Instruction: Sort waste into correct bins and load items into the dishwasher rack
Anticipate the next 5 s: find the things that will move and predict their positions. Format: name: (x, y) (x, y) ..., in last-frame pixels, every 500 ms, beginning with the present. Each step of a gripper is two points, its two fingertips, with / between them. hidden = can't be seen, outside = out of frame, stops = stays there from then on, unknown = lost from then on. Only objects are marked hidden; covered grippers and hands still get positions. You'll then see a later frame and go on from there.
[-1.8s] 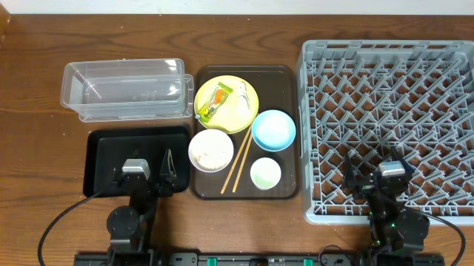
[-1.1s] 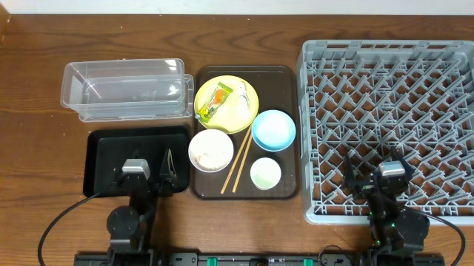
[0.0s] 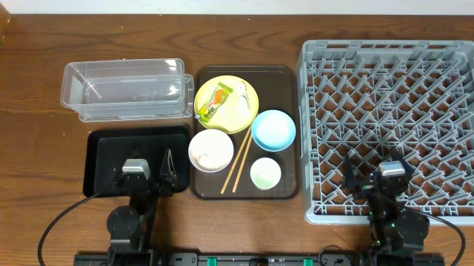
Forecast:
yellow-green snack wrapper: (215, 102) (215, 102) (215, 102) (215, 102) (215, 102) hidden (221, 100) (211, 100) (192, 98) (174, 97) (158, 89)
robot's left gripper: (136, 153)/(167, 154) (139, 157)/(168, 156) (140, 151)/(169, 147) (150, 139)/(178, 133) (174, 94)/(202, 99) (205, 93)/(228, 105) (213, 111)/(220, 115) (203, 85)/(203, 85) (149, 79)/(158, 67) (187, 73)/(203, 66) (232, 89)/(251, 89)
robot's right gripper: (347, 153)/(389, 147) (351, 152)/(393, 149) (357, 139)/(399, 138) (355, 134)/(396, 135) stops

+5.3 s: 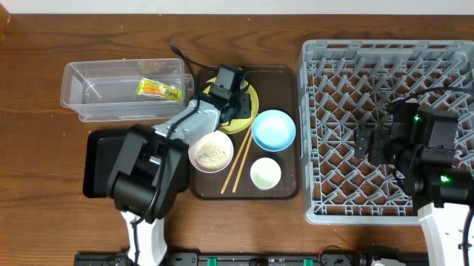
crumpled white tissue: hidden (226, 68) hidden hidden (154, 97) stops
pale pink bowl: (211, 150) (211, 150) (211, 150) (211, 150) (211, 150) (211, 150) (202, 148) (186, 144) (175, 147) (167, 147) (161, 141)
rice leftovers: (210, 155) (210, 155) (210, 155) (210, 155) (210, 155) (210, 155) (201, 153) (185, 150) (171, 157) (160, 163) (155, 166)
robot's left gripper: (241, 103)/(250, 102) (222, 75)/(223, 75) (149, 79)/(160, 69) (172, 103)/(189, 96) (225, 134)/(243, 134) (232, 151)/(241, 152) (235, 154)/(235, 154) (212, 136)/(213, 136) (181, 140)/(181, 140) (158, 135)/(158, 135) (150, 131)/(150, 131)

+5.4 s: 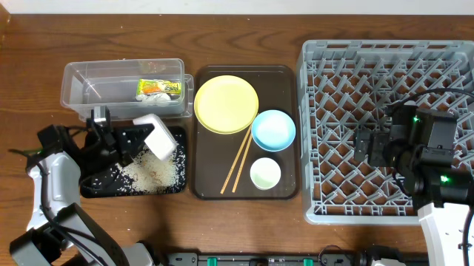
pale pink bowl: (156, 136) (153, 135) (169, 139) (197, 147) (213, 153) stops
pale green cup: (265, 173) (265, 173) (265, 173) (265, 173) (265, 173) (264, 171) (261, 161) (258, 152) (251, 123) (274, 123) (276, 126)
robot's left gripper: (148, 128)/(147, 127) (146, 125)/(146, 125) (150, 126)/(150, 126) (218, 137)/(219, 137) (238, 157)/(240, 158) (232, 145)/(247, 151) (251, 150)/(265, 157) (260, 172)/(260, 172) (246, 118)/(247, 118) (271, 128)/(272, 128) (274, 133)/(274, 133)
robot's right gripper: (355, 136)/(395, 137) (355, 136)/(395, 137) (355, 136)/(395, 137) (355, 136)/(395, 137) (355, 136)/(395, 137) (355, 136)/(395, 138) (355, 136)/(395, 138) (354, 137)/(395, 138) (339, 137)/(375, 133) (298, 153)/(315, 134) (281, 149)/(289, 122)

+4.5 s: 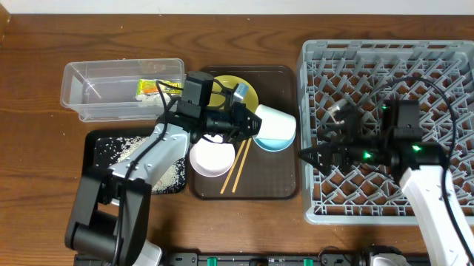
pale green cup: (274, 123) (276, 126) (276, 127) (275, 127) (312, 122) (349, 122) (387, 146) (396, 154) (391, 154) (391, 152) hidden
robot's left gripper: (271, 128)/(272, 128) (274, 133)/(274, 133) (274, 135)/(274, 134) (274, 136)/(275, 134) (253, 122)/(259, 119) (211, 127)/(223, 126) (181, 136)/(197, 135) (178, 136)/(196, 135) (177, 139)/(197, 138) (162, 151)/(184, 147) (161, 151)/(183, 147)
robot's right gripper: (298, 153)/(315, 134) (281, 149)/(289, 122) (277, 146)/(282, 123) (278, 141)/(282, 124) (296, 132)/(308, 122) (351, 131)/(371, 130) (387, 154)/(411, 159) (390, 158)/(413, 164) (378, 149)/(414, 160) (318, 96)/(345, 85) (267, 125)/(285, 101)

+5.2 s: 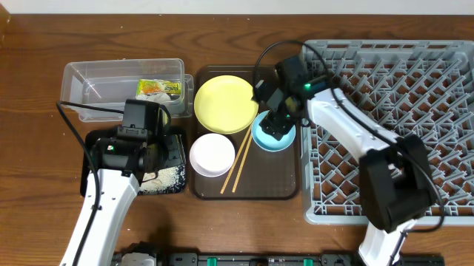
pale pink bowl: (212, 155) (212, 155) (212, 155) (212, 155) (212, 155) (212, 155) (212, 155) (212, 155) (214, 155) (219, 151) (267, 104)
light blue bowl: (273, 131) (279, 114) (285, 98) (302, 84) (323, 70) (339, 59) hidden hidden hidden (321, 89) (321, 89)
robot's left gripper: (161, 151)/(182, 147) (161, 152)/(182, 148) (161, 152)/(183, 148) (161, 152)/(183, 148) (161, 152)/(183, 148) (161, 152)/(183, 148) (160, 152)/(184, 147) (141, 160)/(165, 151) (121, 169)/(147, 152) stops
robot's right gripper: (265, 131)/(282, 109) (279, 124)/(279, 123) (295, 90)/(295, 90) (373, 41)/(373, 41) (368, 53)/(368, 53) (352, 69)/(356, 68) (328, 82)/(354, 72) (258, 108)/(282, 94) (231, 147)/(246, 137) (235, 146)/(236, 145) (262, 112)/(262, 112)

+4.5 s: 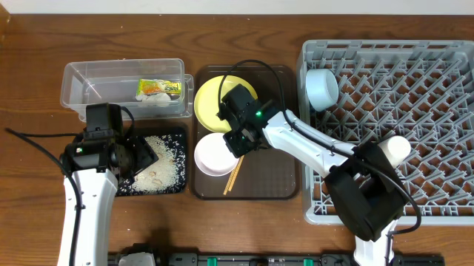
pale pink bowl: (216, 154) (263, 107) (317, 57) (391, 51) (395, 61) (376, 67) (365, 84) (361, 93) stops
wooden chopstick: (244, 152) (246, 153) (247, 154) (247, 154) (247, 154) (247, 154) (247, 154) (247, 154) (247, 154) (249, 154) (255, 155)
robot's right gripper: (235, 146)/(236, 146) (258, 116)/(258, 116) (356, 44)/(356, 44) (422, 45)/(422, 45) (404, 58)/(404, 58) (383, 75)/(384, 75) (334, 75)/(360, 67) (253, 109)/(273, 102) (243, 147)/(262, 143) (246, 156)/(264, 153) (256, 157)/(263, 157)

